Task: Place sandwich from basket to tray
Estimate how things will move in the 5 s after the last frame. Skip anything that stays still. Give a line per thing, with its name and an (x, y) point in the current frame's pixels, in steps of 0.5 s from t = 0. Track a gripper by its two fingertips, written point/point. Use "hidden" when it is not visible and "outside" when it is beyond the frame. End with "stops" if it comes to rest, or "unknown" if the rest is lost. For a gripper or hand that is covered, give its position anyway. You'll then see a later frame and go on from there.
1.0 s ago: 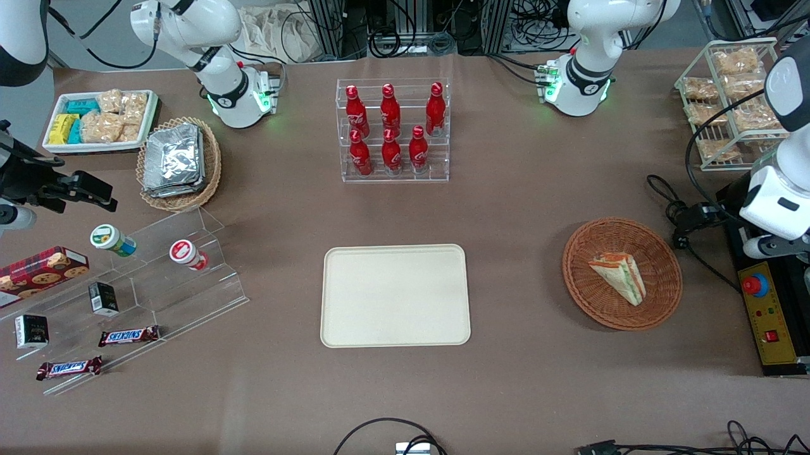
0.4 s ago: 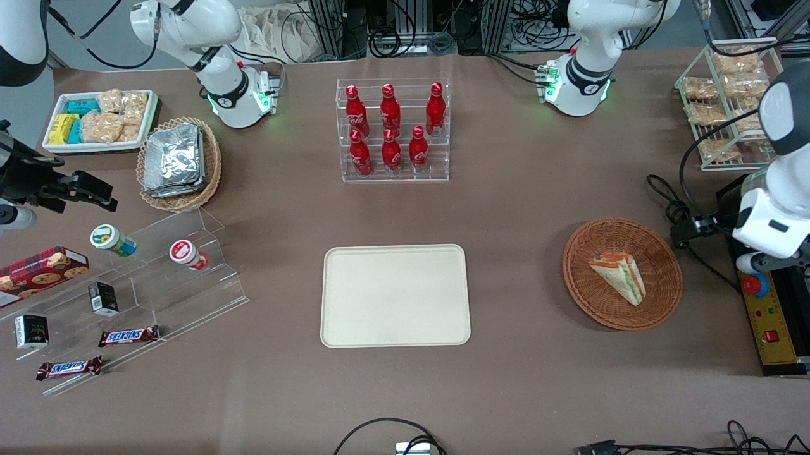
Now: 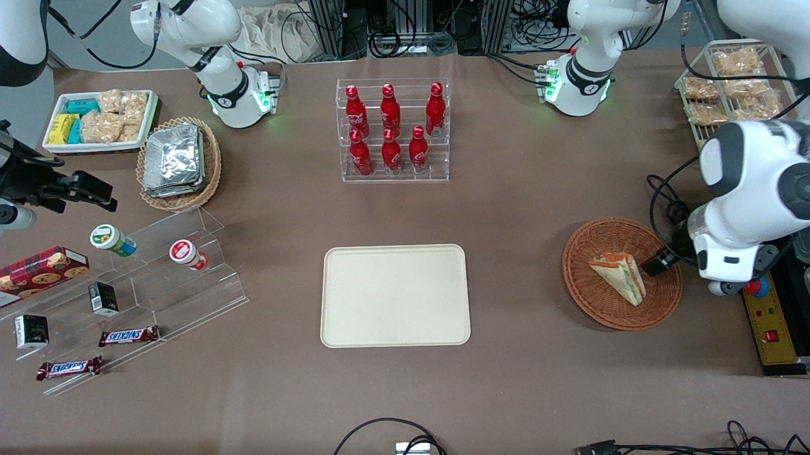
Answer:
wrapped triangular sandwich: (619, 276) (619, 276) (619, 276) (619, 276) (617, 277) (610, 280) (530, 289) (462, 301) (448, 300) stops
gripper: (646, 267)/(675, 242) (628, 274)/(646, 244) (624, 279)/(640, 250) (618, 280)/(631, 257) (624, 277)/(627, 270) (614, 276)/(618, 272) (525, 285)/(531, 282) (457, 292)/(462, 291) (448, 292)/(454, 291) (439, 292)/(467, 288) (514, 268)/(553, 261)

